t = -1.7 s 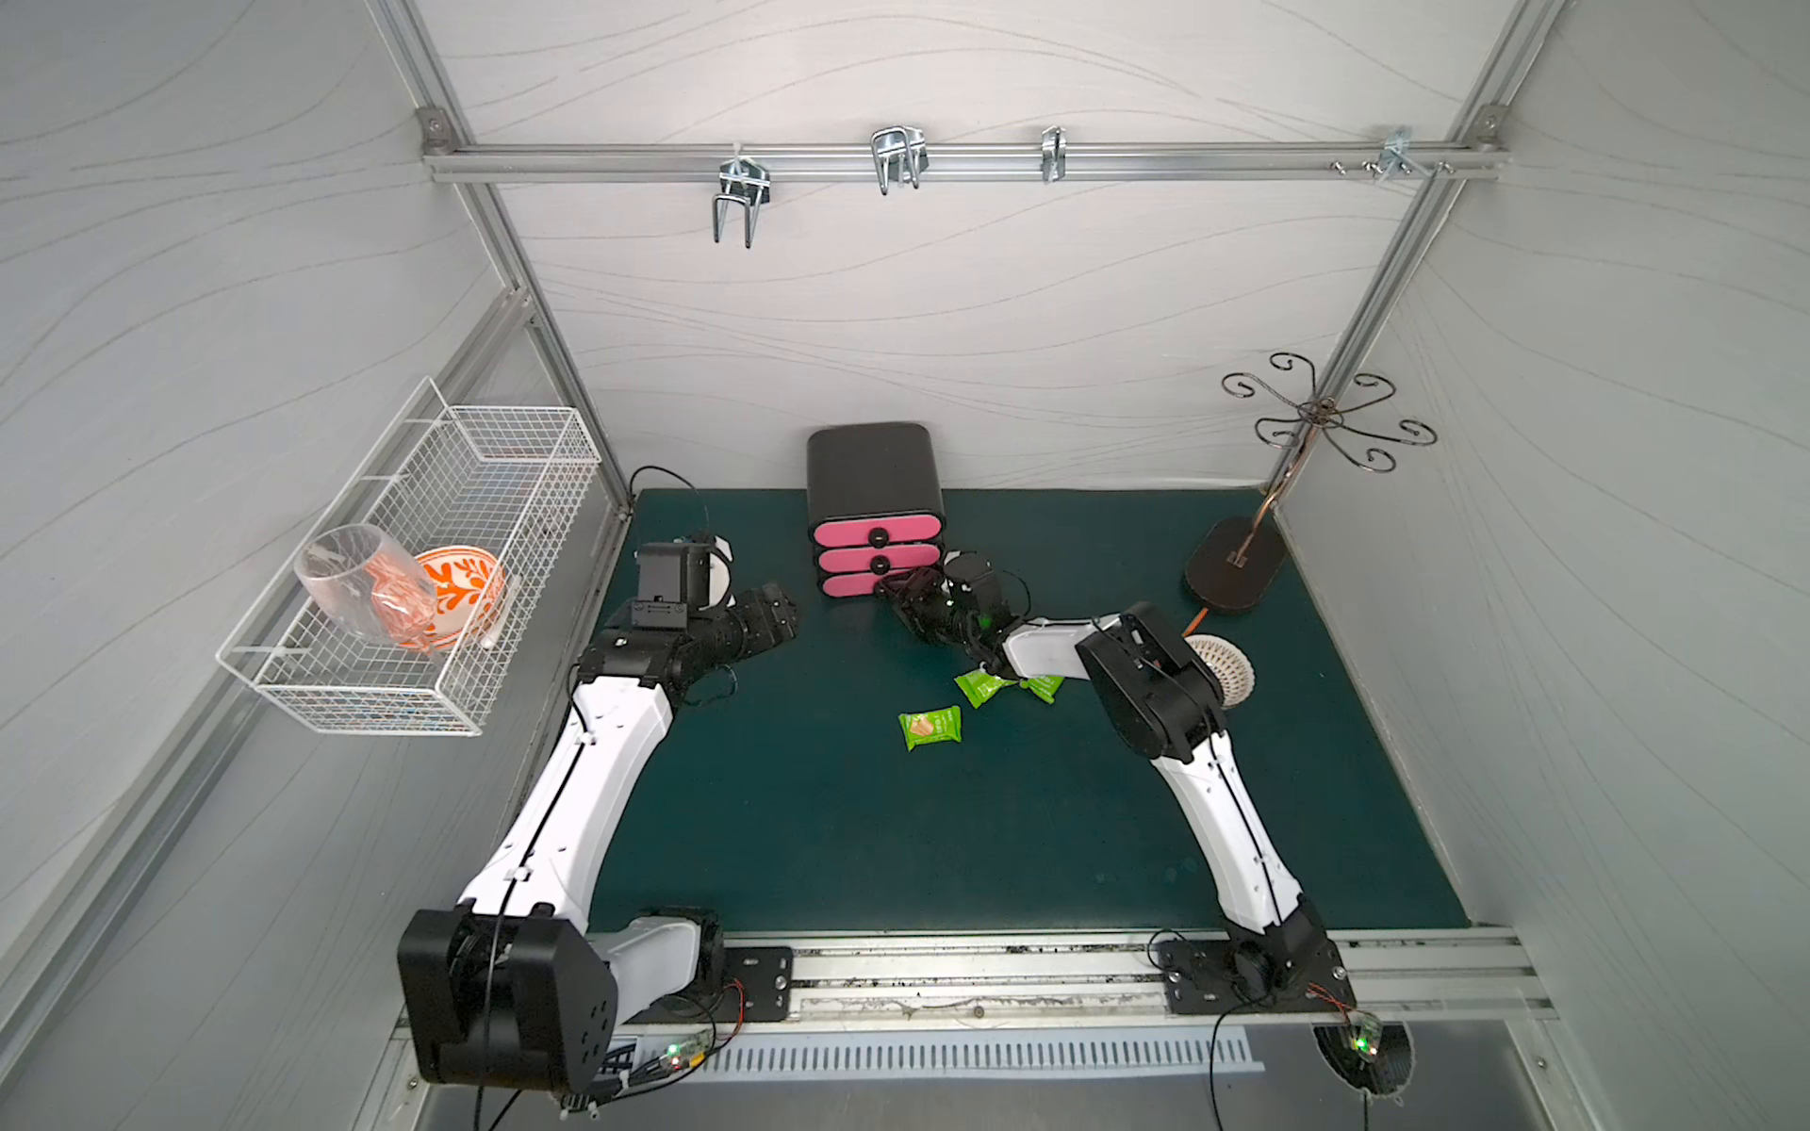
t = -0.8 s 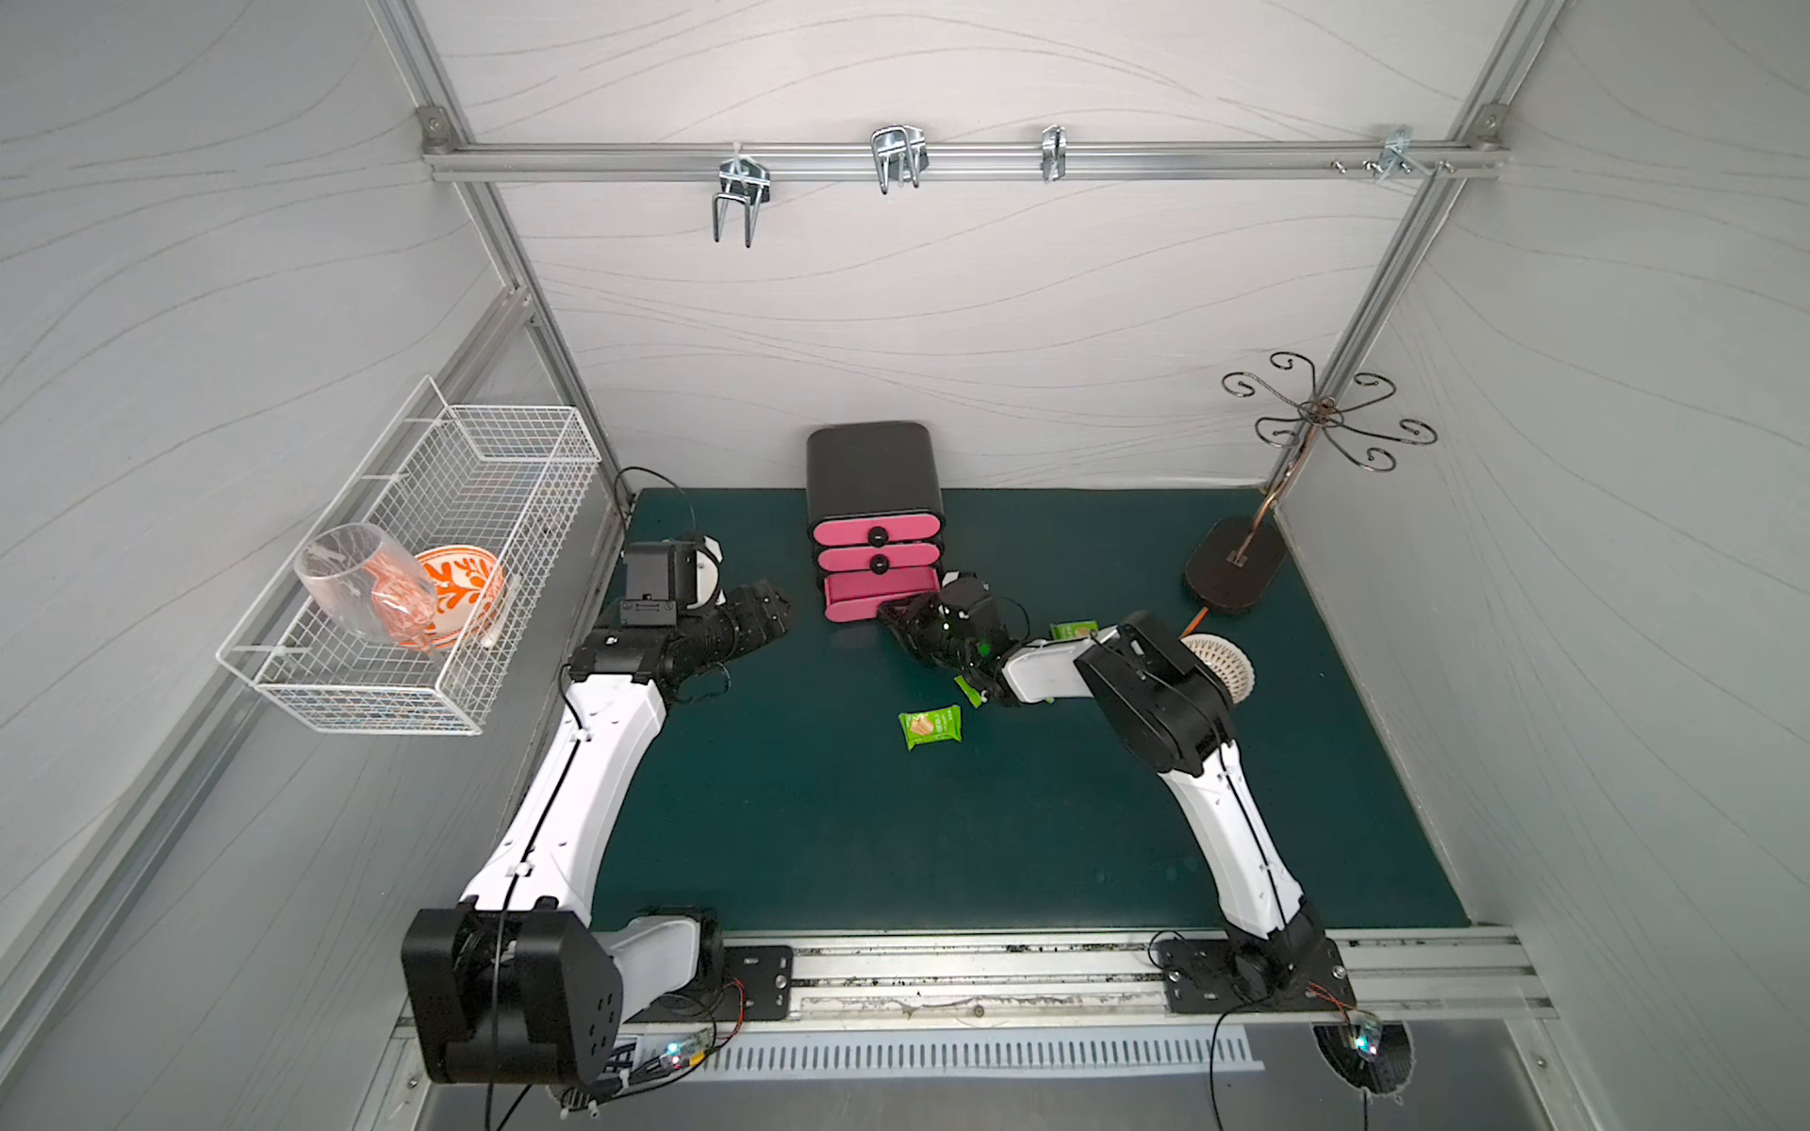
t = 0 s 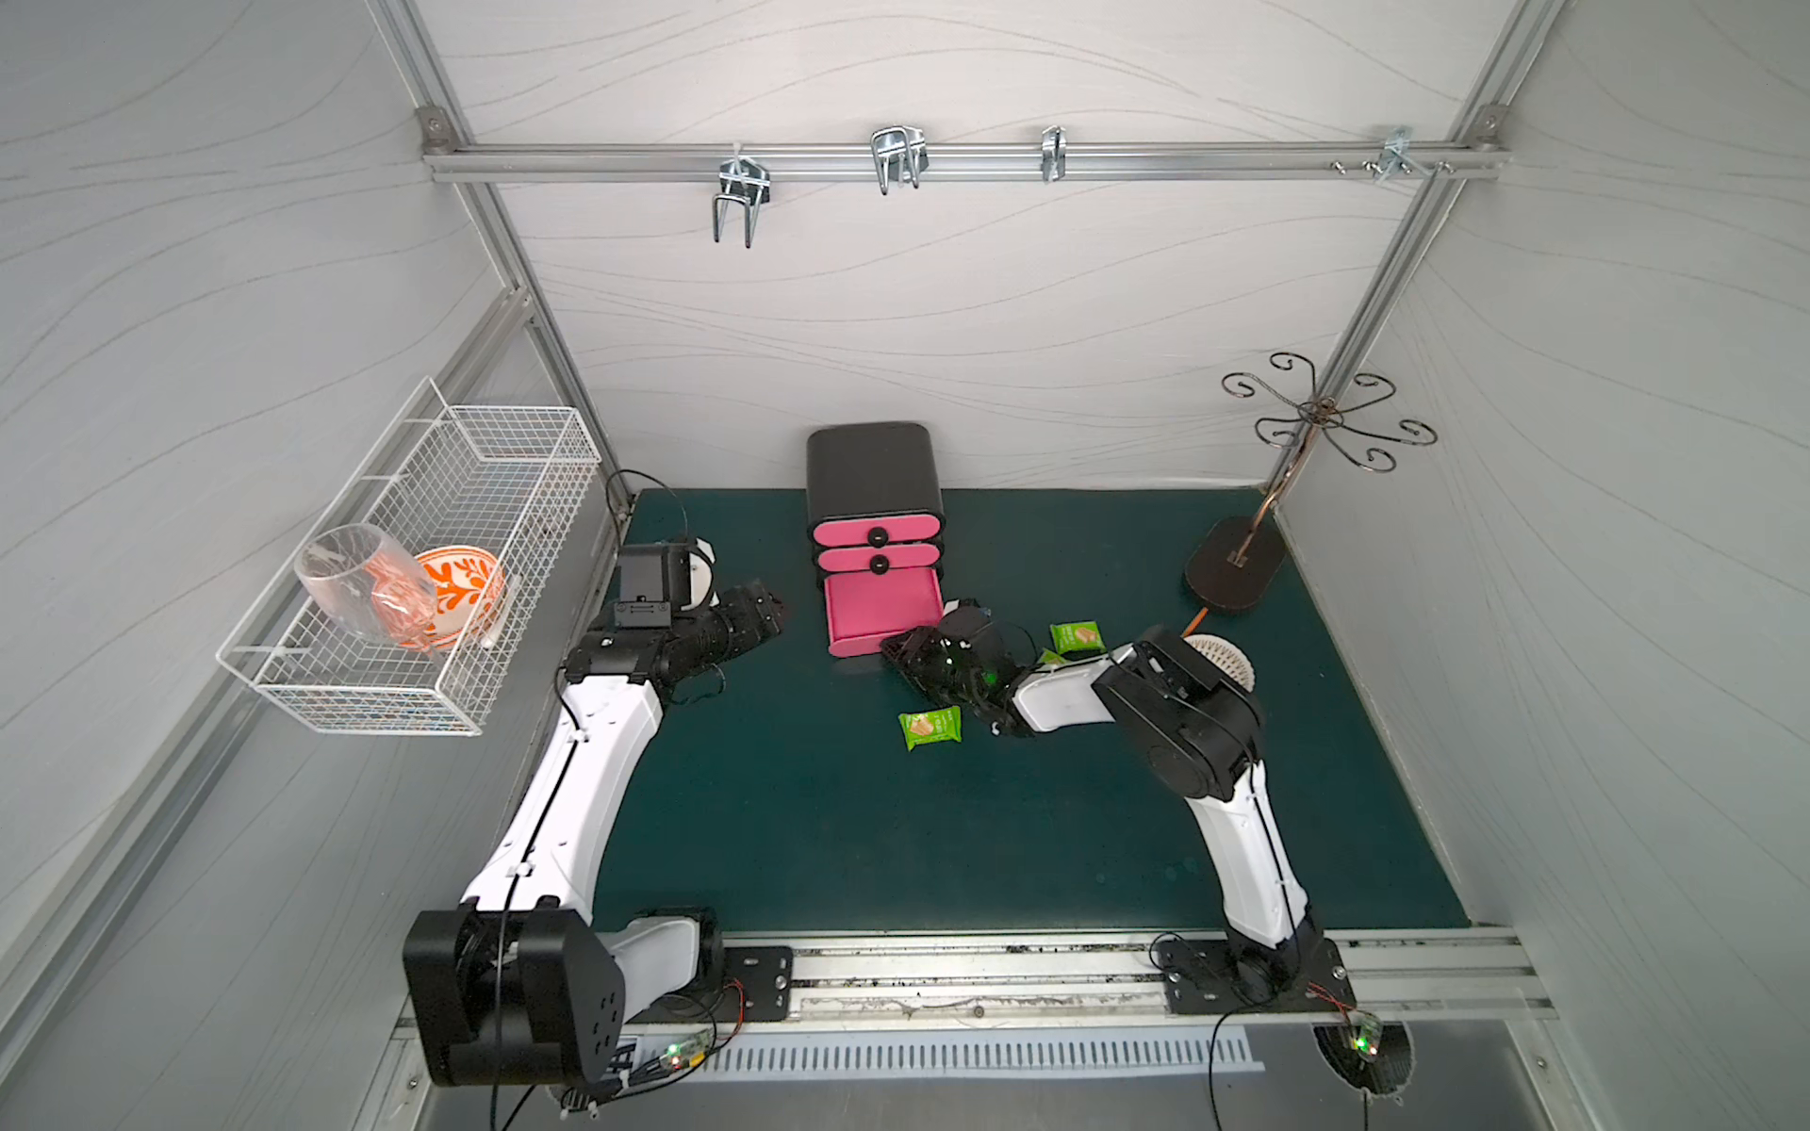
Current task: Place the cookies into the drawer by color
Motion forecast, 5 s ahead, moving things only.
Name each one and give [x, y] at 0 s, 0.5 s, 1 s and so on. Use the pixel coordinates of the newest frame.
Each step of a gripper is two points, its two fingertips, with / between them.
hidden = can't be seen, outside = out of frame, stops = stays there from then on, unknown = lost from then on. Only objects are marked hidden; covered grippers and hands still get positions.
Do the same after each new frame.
green cookie packet: [931, 727] [931, 727] [931, 727] [931, 727] [931, 727] [913, 643] hidden hidden hidden [908, 608] [908, 608]
right gripper: [882, 650]/[896, 642] [898, 677]/[924, 671] [920, 717]/[957, 729] [915, 737]/[953, 748] [924, 737]/[953, 746] [910, 661]/[936, 675] [910, 623]/[931, 635] [905, 618]/[927, 627] [922, 628]/[951, 640] [977, 667]/[1021, 690] [961, 683]/[1014, 713]

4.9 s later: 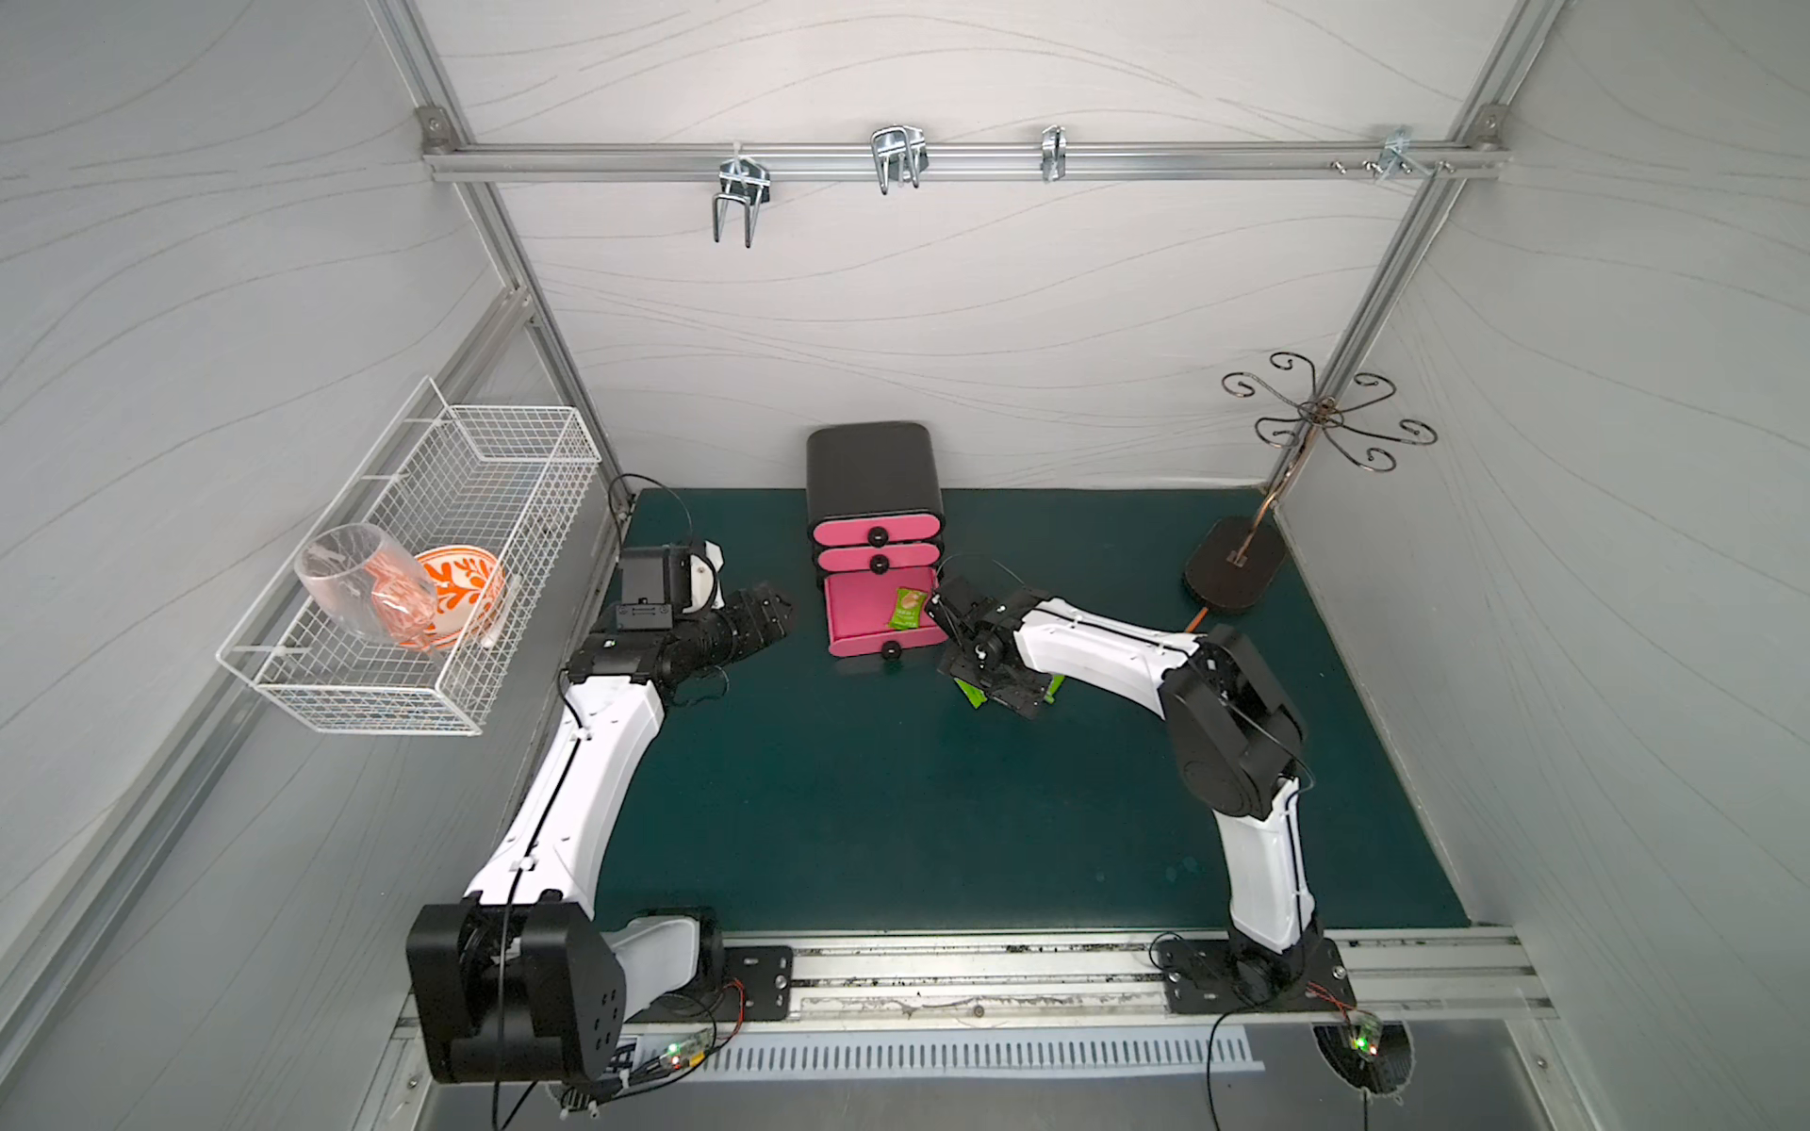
green cookie packet: [987, 681] [989, 684] [1000, 690] [977, 667] [900, 608] [889, 611] [878, 613] stops
left gripper: [792, 625]/[783, 597] [792, 625]/[783, 597] [792, 625]/[783, 597] [792, 625]/[783, 597] [792, 625]/[783, 597] [792, 626]/[783, 597] [792, 627]/[783, 597] [896, 669]/[894, 631] [1066, 715]/[1022, 695] [1084, 711]/[1040, 697] [1055, 700]/[1029, 691]
right gripper: [959, 681]/[1013, 713] [968, 686]/[1017, 713] [980, 697]/[1010, 713] [957, 677]/[984, 687] [894, 614]/[917, 629] [898, 616]/[920, 636] [901, 618]/[923, 642] [1036, 652]/[1054, 684] [1147, 752]/[1166, 793] [1145, 776]/[1165, 818] [1136, 770]/[1157, 811]

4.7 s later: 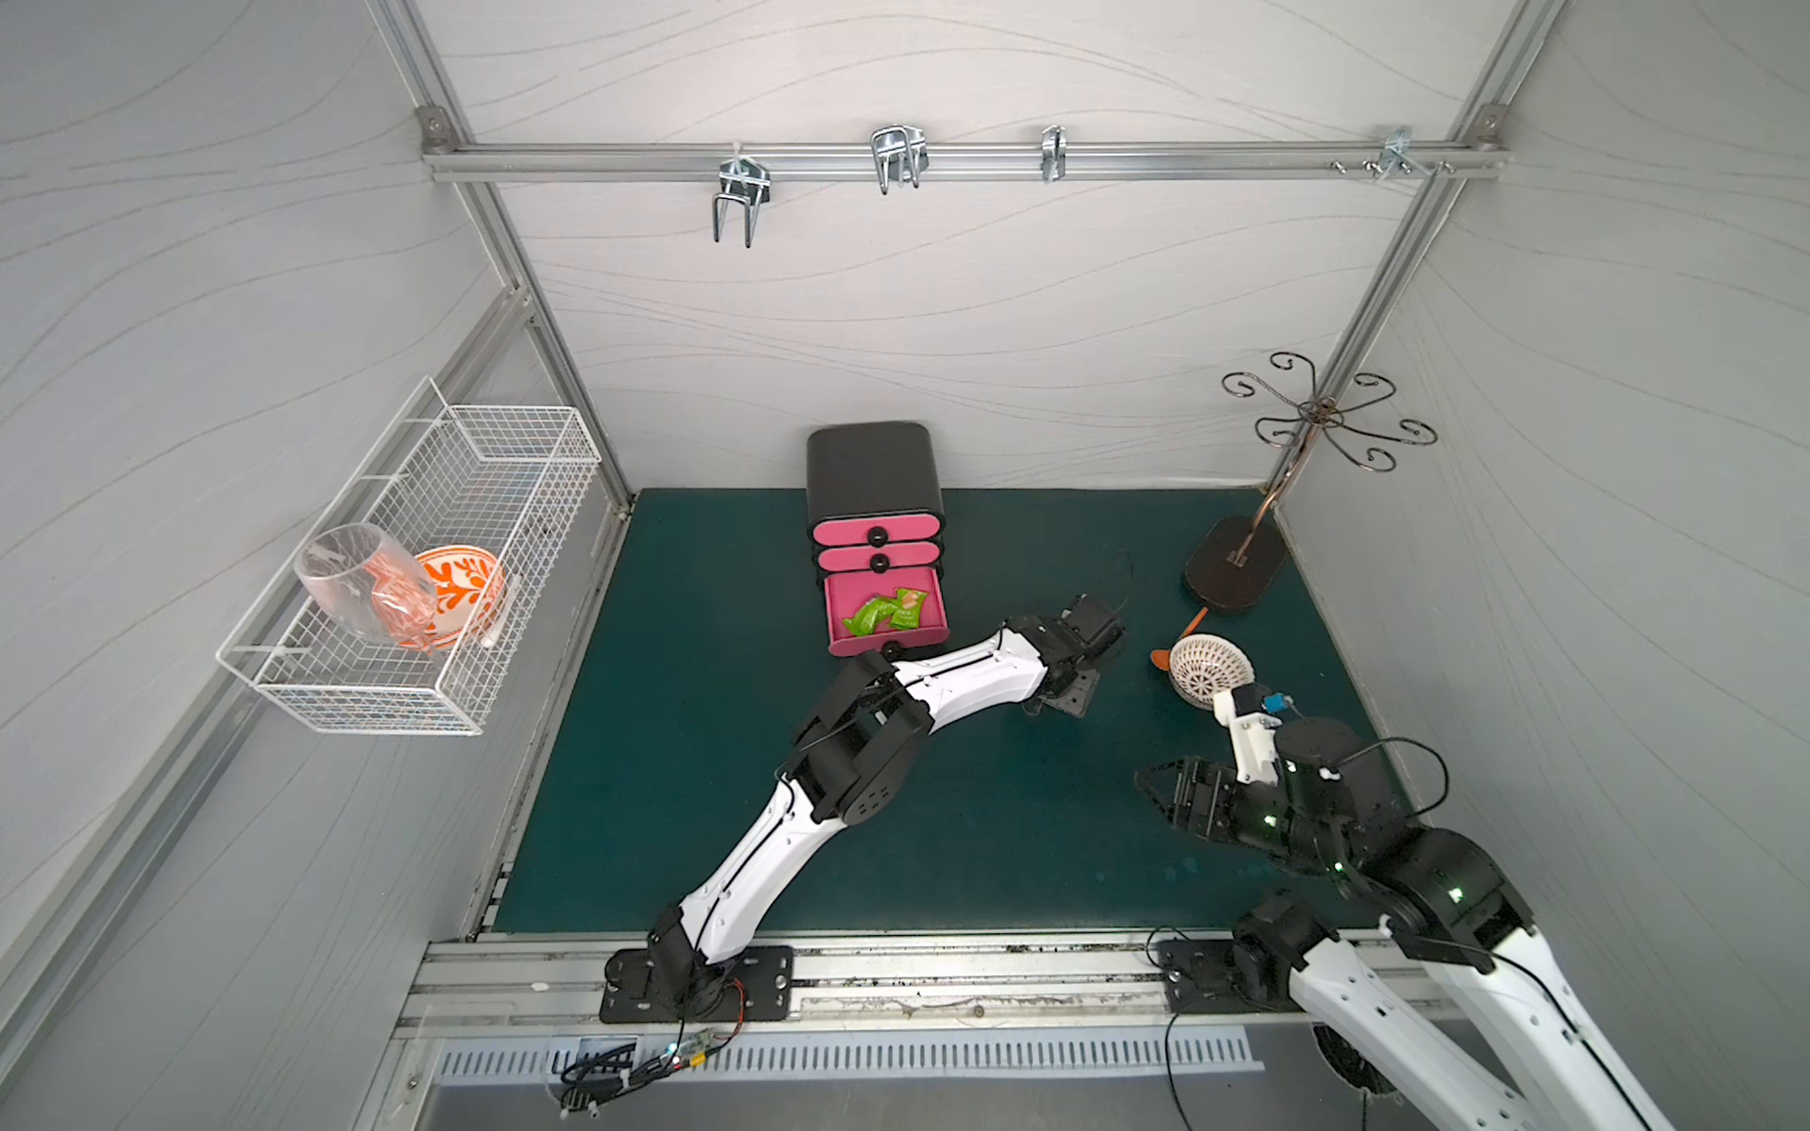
green cookie packet: hidden hidden [1075, 639] [1075, 639] [1075, 639] [1075, 639] [1075, 639] [1075, 639] hidden hidden [1041, 670]
left gripper: [1075, 713]/[1049, 701] [1042, 692]/[1016, 685] [964, 671]/[939, 667] [889, 657]/[863, 655] [869, 650]/[845, 646] [867, 638]/[838, 634] [929, 638]/[901, 628] [1086, 659]/[1077, 628] [1093, 663]/[1080, 635] [1084, 675]/[1066, 651] [1073, 679]/[1042, 654]

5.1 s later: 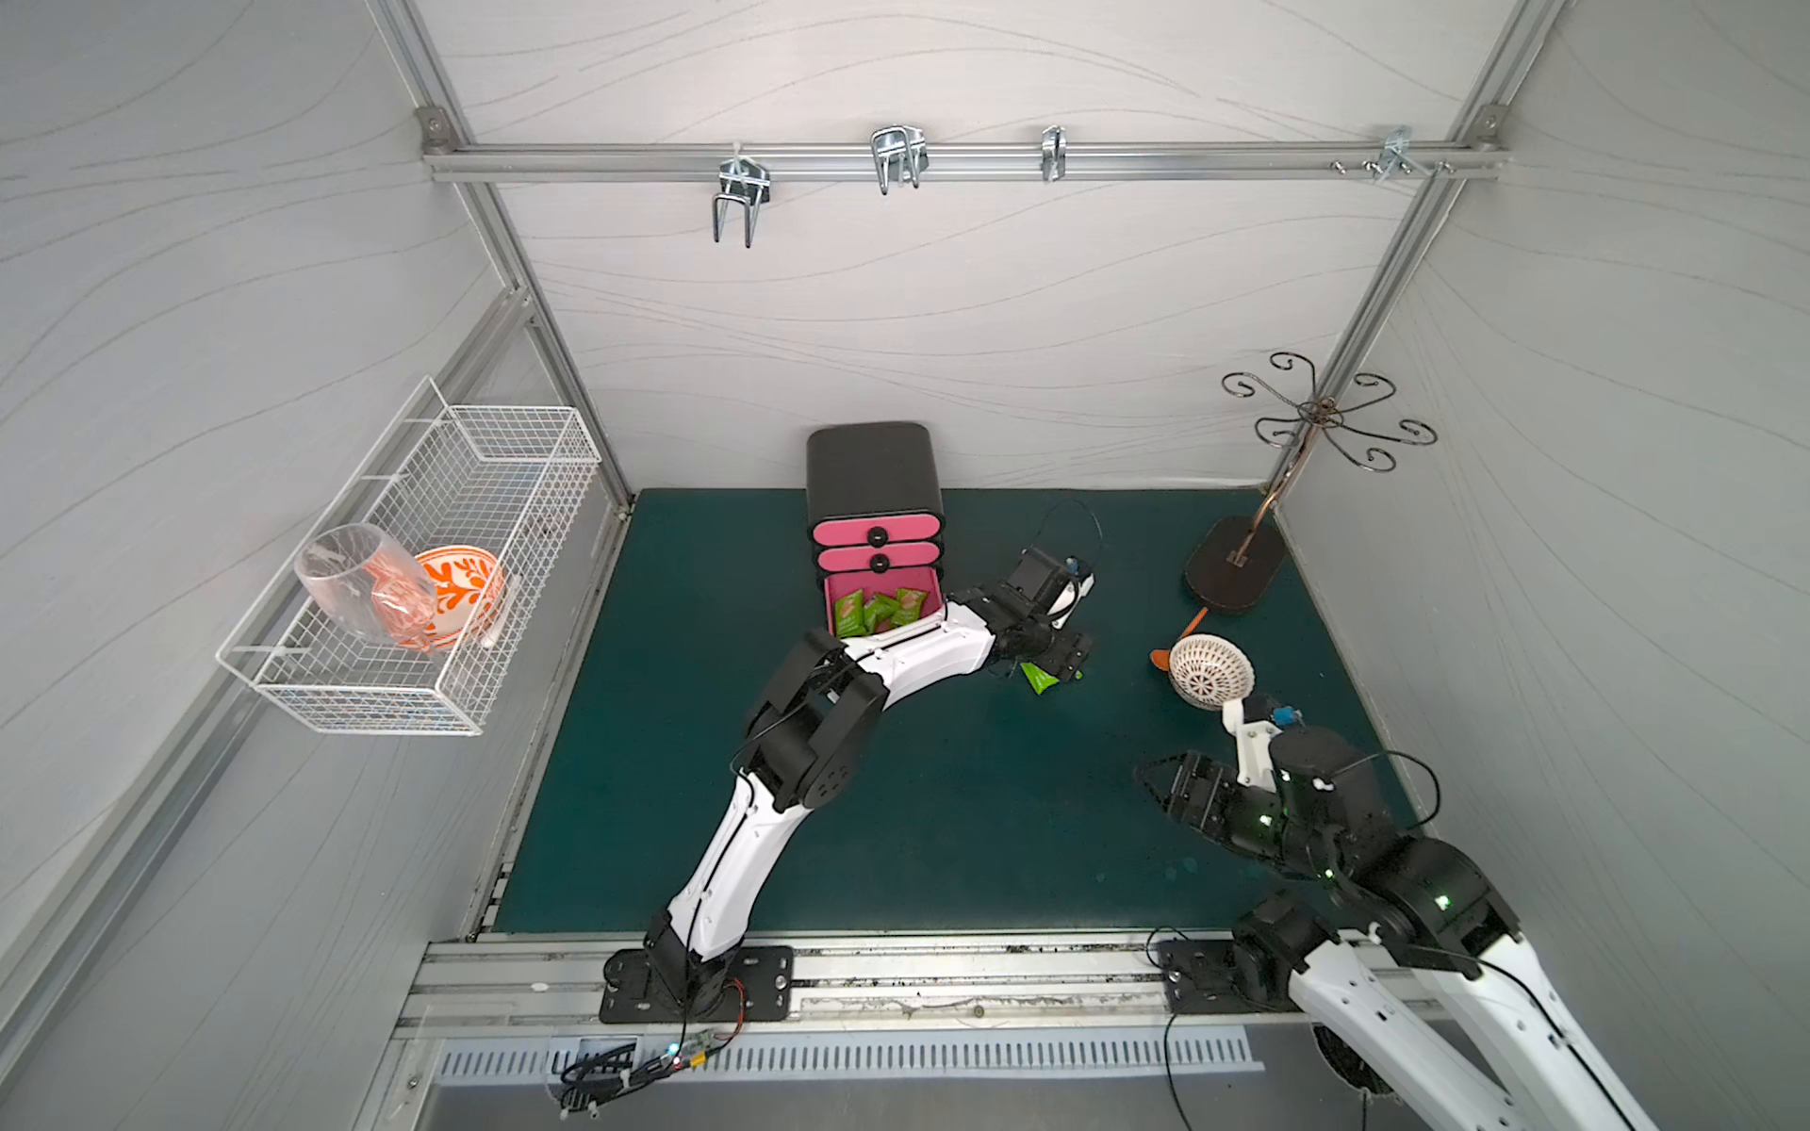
green cookie packet: [1041, 670] hidden hidden hidden hidden hidden hidden [914, 605] [914, 605] [914, 597] [911, 580]
left gripper: [1072, 679]/[1038, 653] [1063, 697]/[1036, 673] [1059, 703]/[1037, 685] [1011, 673]/[991, 660] [968, 648]/[946, 639] [947, 644]/[923, 639] [944, 637]/[910, 632] [893, 655]/[869, 645] [874, 670]/[861, 658] [887, 657]/[876, 646] [883, 626]/[872, 617]

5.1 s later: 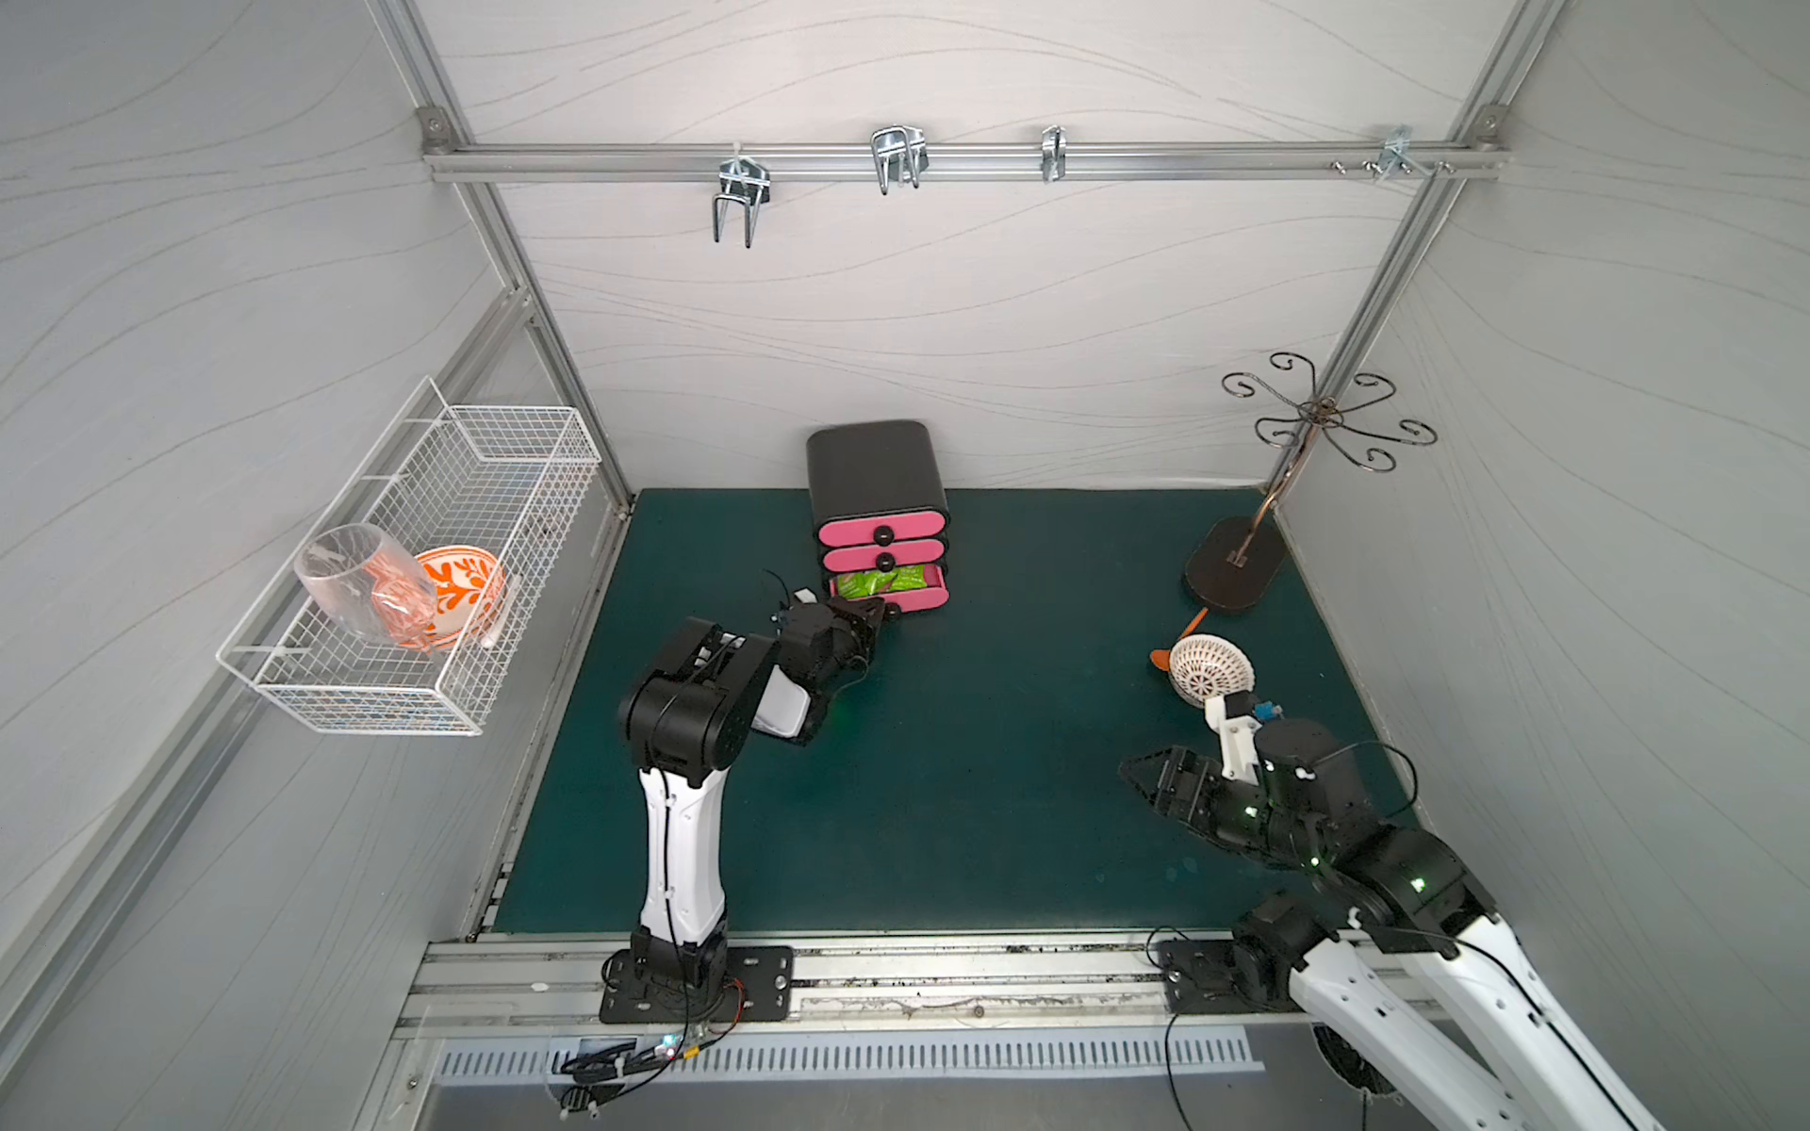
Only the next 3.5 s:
left gripper: [882, 619]/[871, 611] [865, 605]/[854, 597] [867, 601]/[856, 593] [869, 598]/[858, 589] [871, 594]/[860, 585] [832, 627]/[812, 620] [793, 661]/[764, 655] [769, 681]/[735, 676]
right gripper: [1126, 763]/[1148, 800] [1126, 763]/[1148, 800] [1119, 744]/[1146, 788] [1112, 724]/[1144, 776] [1106, 704]/[1142, 763] [1123, 689]/[1154, 731] [1141, 674]/[1166, 698] [1151, 664]/[1174, 679]

